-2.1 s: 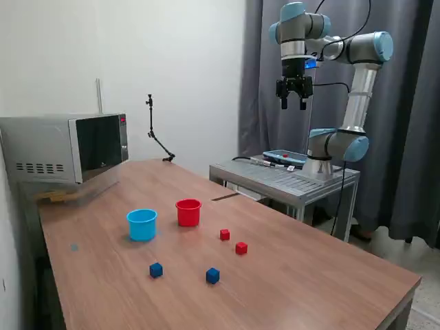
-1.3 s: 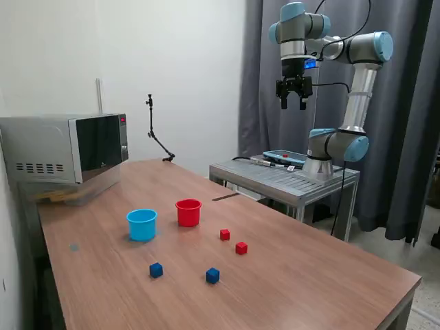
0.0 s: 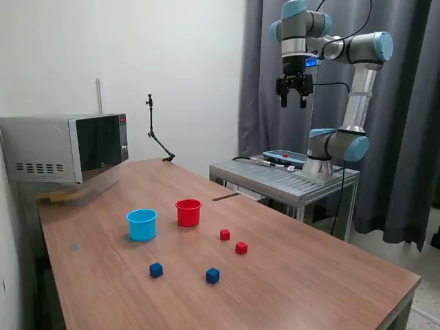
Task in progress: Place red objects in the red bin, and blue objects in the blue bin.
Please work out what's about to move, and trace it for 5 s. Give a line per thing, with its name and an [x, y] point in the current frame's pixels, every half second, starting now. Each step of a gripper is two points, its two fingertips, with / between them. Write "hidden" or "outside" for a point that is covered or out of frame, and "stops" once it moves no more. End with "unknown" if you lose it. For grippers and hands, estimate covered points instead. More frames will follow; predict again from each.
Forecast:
gripper: [285, 107]/[303, 108] [271, 99]/[290, 100] [256, 95]/[278, 95] [237, 114]/[262, 112] [227, 161]/[253, 164] [219, 194]/[247, 199] [207, 215]/[235, 221] [198, 236]/[227, 243] [199, 250]/[227, 257] [199, 254]/[227, 261] [201, 261]/[229, 268]

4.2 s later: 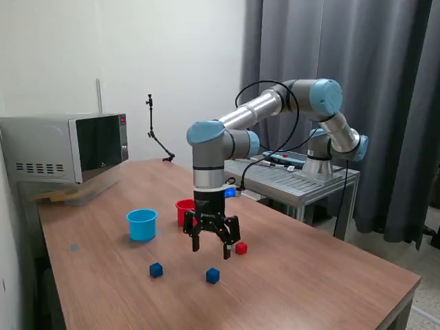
blue cube: [213, 276] [213, 276] [213, 276] [213, 276] [213, 276] [213, 276] [213, 276] [212, 274] [203, 246] [190, 219] [150, 195]
gripper: [198, 251]/[226, 258] [200, 257]/[228, 263] [202, 262]/[230, 269] [206, 266]/[234, 273] [206, 270]/[234, 277] [205, 271]/[233, 278] [218, 280]/[218, 280] [214, 275]/[214, 275] [205, 249]/[205, 249] [191, 222]/[191, 222] [149, 198]/[149, 198]

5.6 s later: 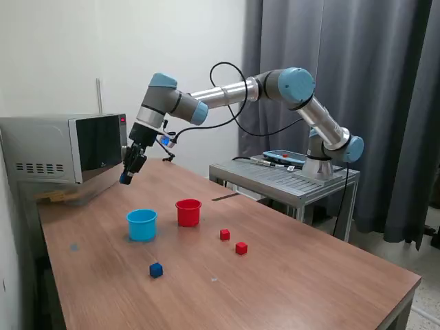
blue cube: [125, 178] [129, 186] [132, 194] [135, 200] [139, 204] [140, 206] [141, 207] hidden hidden hidden hidden
gripper: [125, 182]/[125, 182] [129, 190]/[129, 190] [132, 200]/[132, 200] [135, 204]/[135, 204] [139, 209]/[139, 209] [139, 208]/[139, 208] [142, 211]/[142, 211] [141, 207]/[145, 211] [140, 204]/[146, 211] [144, 207]/[152, 215] [156, 215]/[172, 224]

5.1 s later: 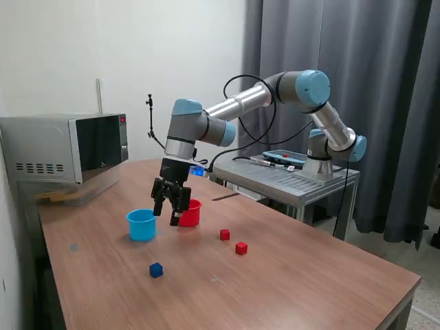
blue cube: [156, 270] [156, 270] [156, 270] [156, 270] [156, 270] [156, 270] [156, 270] [155, 270] [153, 268] [152, 243] [142, 225]
gripper: [157, 217]/[173, 226] [150, 237]/[166, 247] [147, 245]/[163, 257] [147, 256]/[163, 268] [147, 261]/[163, 273] [147, 263]/[163, 275] [148, 264]/[164, 276] [155, 275]/[155, 275] [153, 272]/[153, 272] [151, 249]/[151, 249] [141, 231]/[141, 231]

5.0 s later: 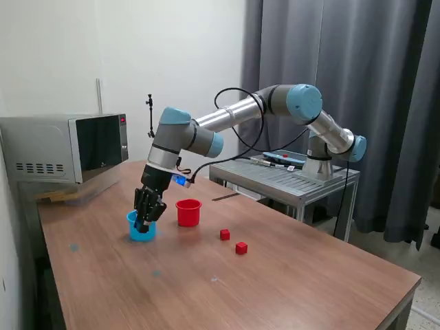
blue cube: [142, 225] [128, 213] [132, 207] [139, 207] [139, 207] [140, 206] [141, 208] [143, 209] hidden hidden hidden
gripper: [141, 231]/[141, 231] [127, 218]/[127, 218] [130, 211]/[130, 211] [137, 211]/[137, 211] [136, 209]/[136, 209] [138, 211]/[138, 211] [141, 213]/[141, 213] [142, 214]/[142, 214] [139, 205]/[146, 215] [143, 203]/[150, 213] [180, 193]/[193, 202]

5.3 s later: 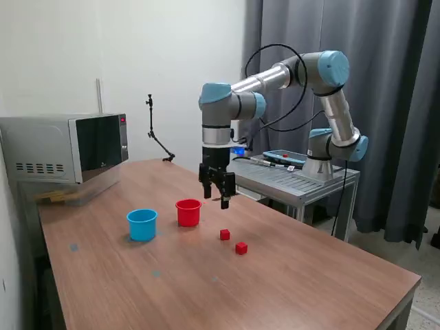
red cube: [241, 248] [241, 248] [241, 248] [241, 248] [241, 248] [241, 248] [241, 248] [241, 248] [240, 246] [235, 241] [231, 237]
gripper: [208, 199]/[224, 208] [233, 199]/[248, 209] [244, 212]/[263, 220] [245, 218]/[265, 227] [237, 229]/[258, 238] [234, 238]/[255, 248] [233, 244]/[253, 254] [233, 244]/[253, 254] [241, 252]/[241, 252] [237, 248]/[237, 248] [231, 240]/[231, 240]

